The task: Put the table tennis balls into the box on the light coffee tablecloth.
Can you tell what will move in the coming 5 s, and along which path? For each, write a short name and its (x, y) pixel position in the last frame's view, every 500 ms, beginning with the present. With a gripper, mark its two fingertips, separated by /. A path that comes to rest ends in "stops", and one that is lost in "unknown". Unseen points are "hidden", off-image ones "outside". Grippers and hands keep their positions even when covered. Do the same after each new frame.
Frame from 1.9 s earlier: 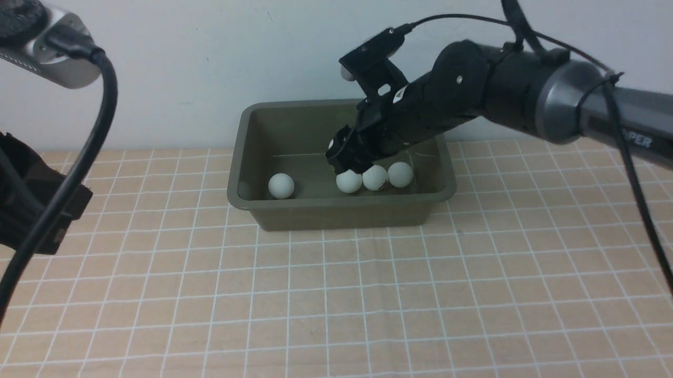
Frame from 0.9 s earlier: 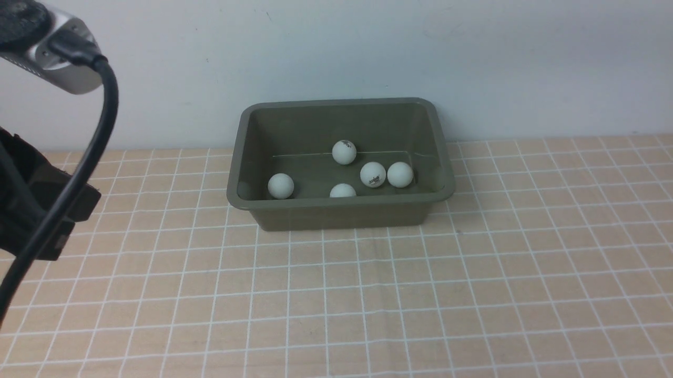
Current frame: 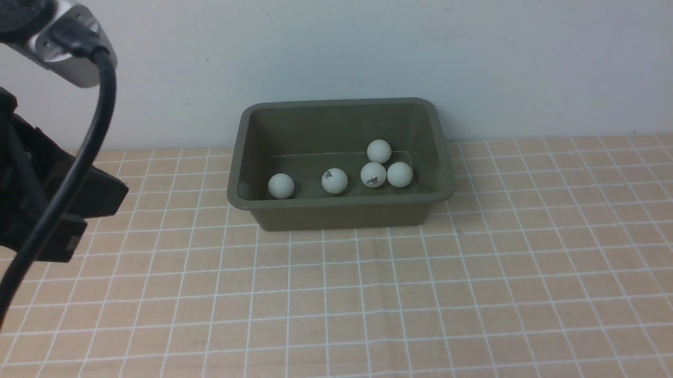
white table tennis ball: (379, 151) (371, 153) (364, 154) (357, 155) (358, 155) (364, 155) stops
robot's left gripper: (113, 196)/(113, 196) (123, 197)/(123, 197) (129, 198)/(129, 198) (129, 198)/(129, 198) (163, 199)/(163, 199) (168, 191)/(168, 191) (68, 136)/(68, 136) outside outside outside outside

